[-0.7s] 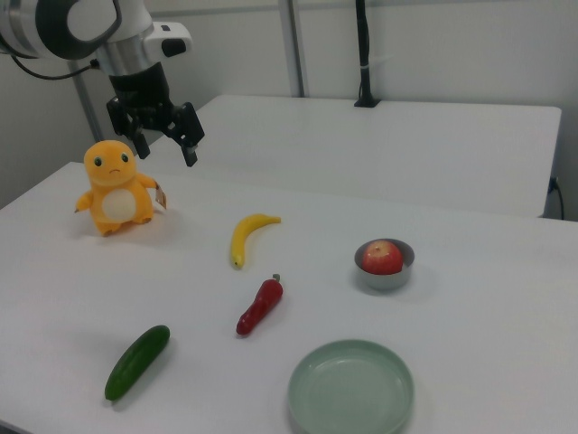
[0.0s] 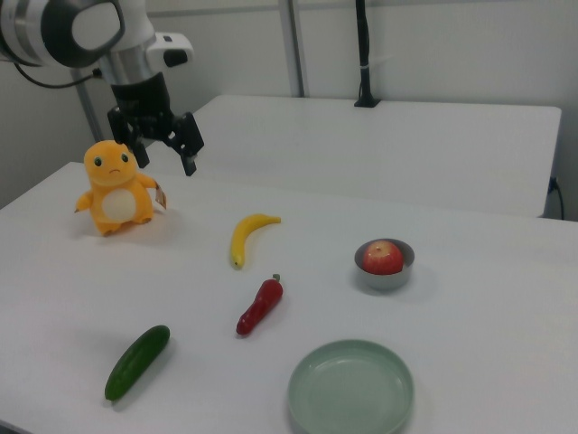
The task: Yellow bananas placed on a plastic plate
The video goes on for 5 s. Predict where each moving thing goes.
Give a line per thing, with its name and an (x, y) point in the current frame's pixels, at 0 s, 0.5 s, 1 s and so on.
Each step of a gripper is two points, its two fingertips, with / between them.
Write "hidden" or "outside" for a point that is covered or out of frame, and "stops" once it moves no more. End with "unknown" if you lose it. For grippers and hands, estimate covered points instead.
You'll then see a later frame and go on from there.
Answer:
yellow banana: (247, 231) (247, 231) (247, 231) (247, 231) (247, 231) (249, 232) (250, 232) (256, 228) (263, 223) (272, 223) (304, 276)
gripper: (191, 173)/(149, 166) (207, 194)/(167, 189) (243, 202)/(206, 199) (253, 223)/(219, 220) (256, 239)/(222, 236) (254, 244)/(225, 243) (243, 245)/(232, 245) (249, 213)/(237, 213) (242, 201)/(230, 200) (260, 233)/(246, 231) (300, 306)/(283, 302)

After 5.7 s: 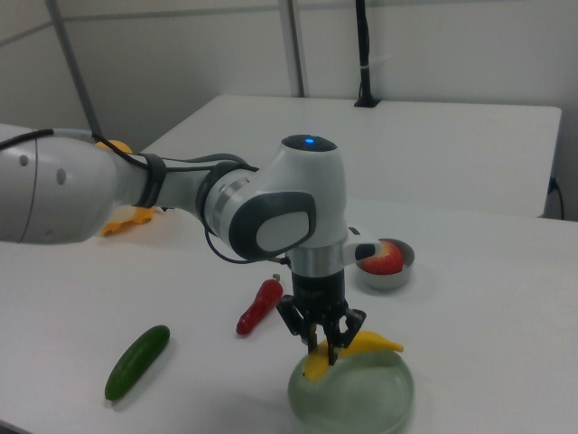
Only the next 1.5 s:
yellow banana: (347, 347) (344, 357) (340, 366) (340, 369)
gripper: (333, 360)/(316, 356) (341, 368)/(310, 360) (339, 317)/(290, 305) (259, 194)/(221, 180)

